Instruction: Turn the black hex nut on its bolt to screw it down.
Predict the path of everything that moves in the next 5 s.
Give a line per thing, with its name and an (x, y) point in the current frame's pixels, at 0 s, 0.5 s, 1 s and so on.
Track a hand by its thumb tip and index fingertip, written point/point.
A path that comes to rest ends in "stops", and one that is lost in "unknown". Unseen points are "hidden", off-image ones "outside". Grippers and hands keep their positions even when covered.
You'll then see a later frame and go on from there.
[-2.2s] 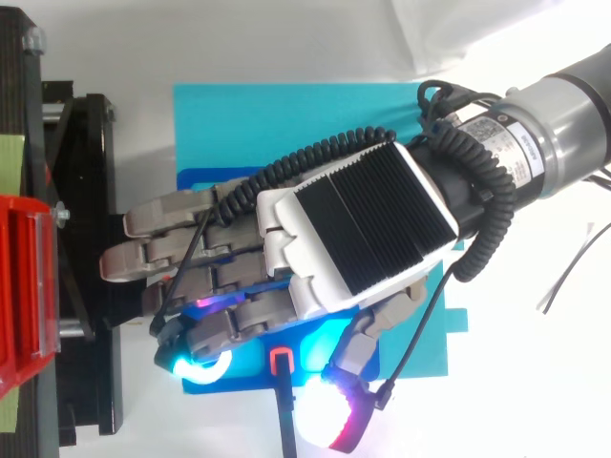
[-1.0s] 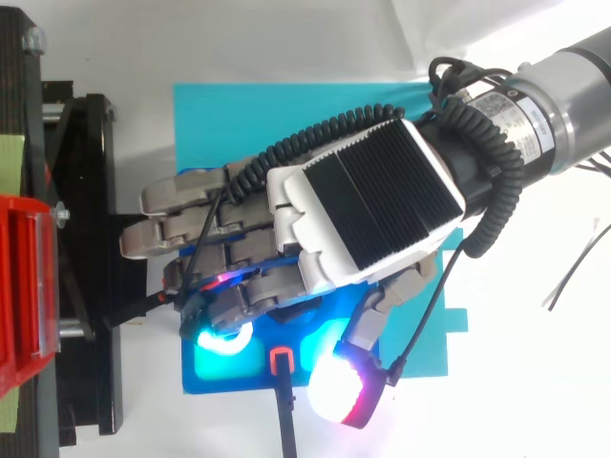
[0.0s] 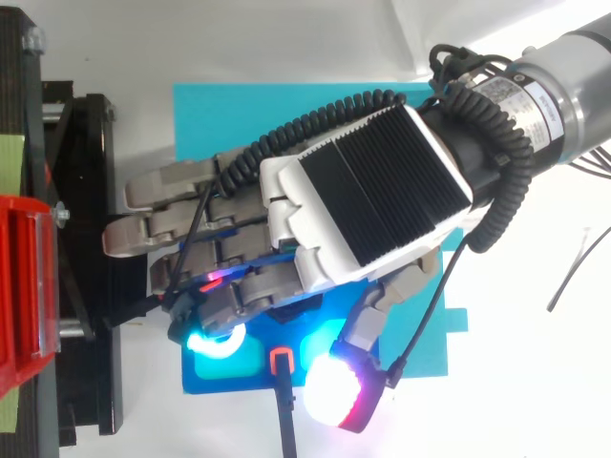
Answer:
five-fingered robot hand: (329, 396)/(213, 343) (339, 372)/(217, 323) (348, 349)/(222, 303) (357, 325)/(226, 283) (365, 305)/(233, 264) (375, 281)/(246, 239) (371, 304)/(236, 260) (363, 346)/(227, 301) (350, 375)/(218, 329) (347, 384)/(219, 337) (346, 369)/(221, 323)

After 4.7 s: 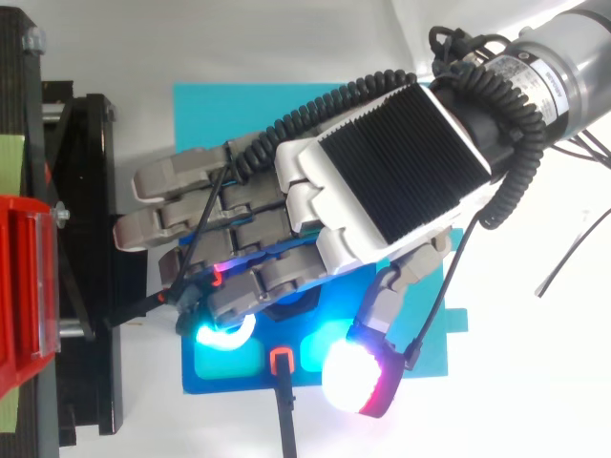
five-fingered robot hand: (348, 382)/(221, 335) (345, 361)/(221, 315) (351, 342)/(222, 300) (361, 314)/(226, 278) (370, 303)/(229, 268) (372, 319)/(225, 281) (360, 338)/(211, 305) (340, 353)/(204, 334) (328, 350)/(209, 342) (330, 349)/(211, 333) (338, 354)/(212, 323)

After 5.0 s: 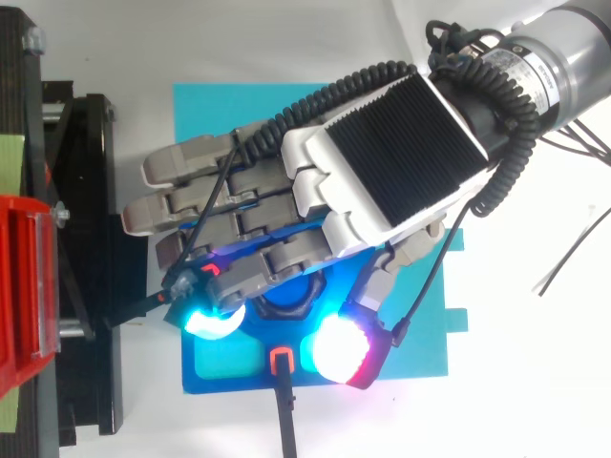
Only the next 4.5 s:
five-fingered robot hand: (338, 354)/(212, 323) (332, 334)/(216, 308) (335, 317)/(218, 294) (339, 311)/(218, 288) (340, 310)/(218, 289) (342, 315)/(215, 293) (358, 343)/(208, 306) (439, 352)/(252, 293) (609, 329)/(388, 250) (609, 301)/(462, 226)

